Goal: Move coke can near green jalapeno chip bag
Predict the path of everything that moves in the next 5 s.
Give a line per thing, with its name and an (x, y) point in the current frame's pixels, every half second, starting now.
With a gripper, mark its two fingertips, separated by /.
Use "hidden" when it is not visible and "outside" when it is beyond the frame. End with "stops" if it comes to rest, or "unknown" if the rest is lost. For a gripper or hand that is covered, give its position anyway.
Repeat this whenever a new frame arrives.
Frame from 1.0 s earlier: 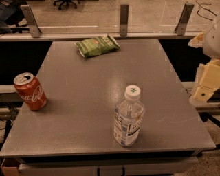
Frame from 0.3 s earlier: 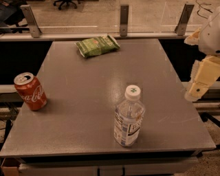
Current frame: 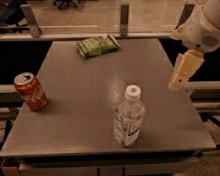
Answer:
red coke can: (31, 92) (31, 92) (31, 92) (31, 92) (31, 92) (31, 92) (31, 92) (31, 92) (31, 92) (30, 91) (29, 88)
robot gripper: (173, 88)/(171, 36) (143, 77)/(143, 31) (112, 73)/(115, 29) (105, 76)/(108, 34) (91, 83)/(95, 41) (77, 88)/(79, 48) (63, 95)/(66, 56) (52, 104)/(57, 62) (40, 110)/(47, 66) (29, 105)/(38, 69) (23, 97)/(32, 77)

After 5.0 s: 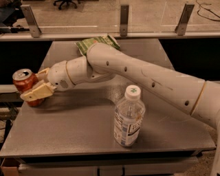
red coke can: (29, 88) (35, 82) (53, 68) (67, 57) (88, 49) (113, 44) (133, 41) (136, 40) (134, 40) (130, 42) (127, 43)
robot gripper: (23, 97)/(32, 77) (29, 90)/(38, 73) (47, 76)/(56, 59) (63, 64)/(71, 47) (83, 57)/(91, 40) (107, 51)/(115, 36) (127, 46)/(135, 33) (130, 45)/(138, 33) (128, 44)/(136, 34) (124, 45)/(132, 35) (121, 47)/(132, 35)

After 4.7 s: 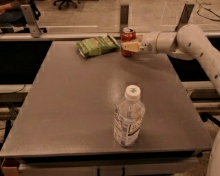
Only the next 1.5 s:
red coke can: (128, 42) (127, 43) (125, 44) (124, 44)
robot gripper: (122, 45)/(130, 36) (120, 48)/(132, 35) (119, 51)/(134, 35) (117, 53)/(135, 34)

